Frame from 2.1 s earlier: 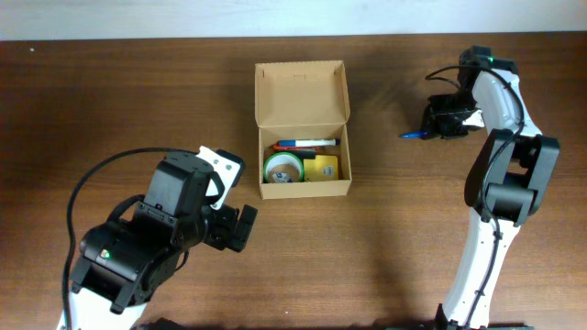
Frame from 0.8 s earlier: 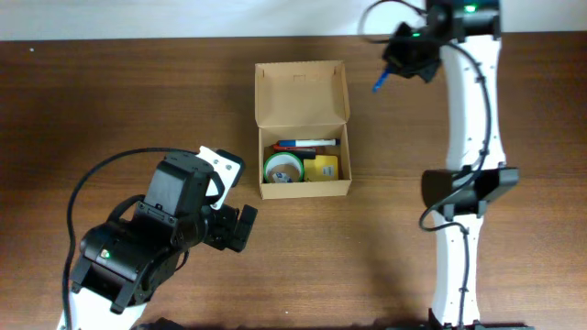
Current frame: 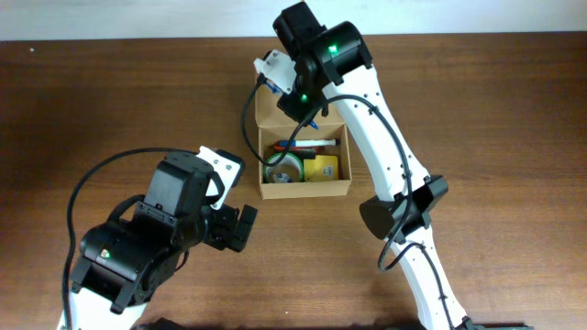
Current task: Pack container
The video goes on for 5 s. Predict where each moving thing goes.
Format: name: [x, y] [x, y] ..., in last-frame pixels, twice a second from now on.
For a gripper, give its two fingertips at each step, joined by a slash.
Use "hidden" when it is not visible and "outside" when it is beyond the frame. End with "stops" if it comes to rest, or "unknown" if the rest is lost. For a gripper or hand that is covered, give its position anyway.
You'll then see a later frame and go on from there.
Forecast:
blue pen: [293, 106] [294, 110] [295, 124] [302, 135] [307, 145] stops
robot's left gripper: [203, 191]/[253, 213] [203, 191]/[253, 213] [203, 191]/[253, 213] [203, 191]/[253, 213] [203, 191]/[253, 213] [203, 191]/[253, 213] [203, 191]/[253, 213] [203, 191]/[253, 213] [203, 191]/[253, 213] [201, 189]/[252, 211] [176, 145]/[231, 152]
robot's right gripper: [295, 112]/[296, 111] [297, 115]/[297, 115] [294, 126]/[295, 126] [308, 140]/[308, 140] [312, 137]/[312, 136] [312, 139]/[311, 130] [312, 119]/[312, 118] [343, 110]/[343, 110] [347, 113]/[347, 113] [347, 122]/[347, 122] [362, 122]/[362, 122]

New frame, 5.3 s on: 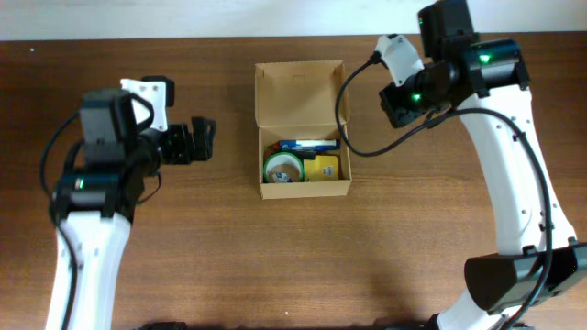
cardboard box with hinged lid: [304, 130] [304, 130] [304, 130] [304, 130] [304, 130] [304, 130] [303, 128] [303, 129] [305, 135] [305, 148] [305, 159]
robot's left gripper: [165, 126]/[214, 126] [187, 95]/[224, 92] [214, 71]/[231, 68] [243, 81]/[250, 80] [239, 77]/[239, 77] [252, 96]/[252, 96] [268, 89]/[268, 89] [270, 84]/[270, 84] [269, 62]/[269, 62] [268, 73]/[268, 73] [267, 107]/[267, 107]
robot's right gripper: [383, 107]/[383, 107] [374, 107]/[374, 107] [374, 96]/[374, 96] [369, 97]/[369, 97] [365, 94]/[365, 94] [351, 104]/[351, 104] [342, 104]/[342, 104] [340, 104]/[340, 104] [341, 96]/[341, 96] [345, 101]/[345, 101] [343, 132]/[343, 132]

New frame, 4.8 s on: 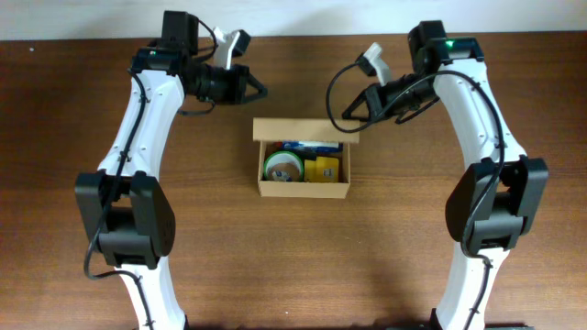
robot's left gripper: [268, 93]/[268, 93] [266, 116]/[266, 116] [267, 110]/[267, 110] [273, 149]/[273, 149] [273, 177]/[273, 177] [274, 179]/[274, 179] [257, 176]/[257, 176] [217, 195]/[260, 235] [216, 196]/[260, 237] [202, 191]/[249, 229] [221, 257]/[257, 290]
robot's right gripper: [343, 118]/[344, 118] [349, 140]/[349, 140] [362, 134]/[363, 134] [339, 162]/[339, 162] [337, 189]/[337, 189] [337, 192]/[337, 192] [348, 179]/[348, 179] [363, 241]/[391, 206] [362, 241]/[391, 206] [355, 230]/[384, 201] [349, 221]/[378, 198]

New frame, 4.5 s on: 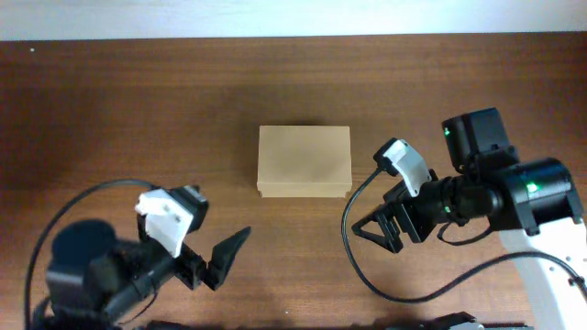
robot's left gripper: [202, 191]/[249, 229] [221, 257]/[257, 290] [226, 270]/[259, 301] [226, 270]/[259, 302] [225, 269]/[259, 301] [197, 237]/[241, 262] [175, 237]/[223, 253] [173, 237]/[222, 253] [184, 246]/[228, 261] stops
robot's right gripper: [355, 230]/[384, 201] [349, 221]/[378, 198] [350, 222]/[379, 198] [368, 251]/[397, 211] [369, 253]/[398, 213] [371, 258]/[401, 215] [383, 284]/[414, 232] [383, 286]/[413, 235] outside/[398, 299] outside/[396, 301] [366, 325]/[389, 286]

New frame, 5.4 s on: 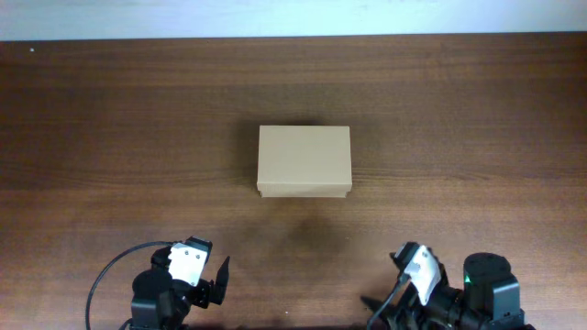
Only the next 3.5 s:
robot's right gripper: [363, 299]/[390, 259] [385, 266]/[427, 256] [379, 270]/[417, 259] [367, 249]/[402, 228] [380, 236]/[420, 227] [384, 233]/[425, 227] [374, 240]/[413, 229] [373, 240]/[413, 229]

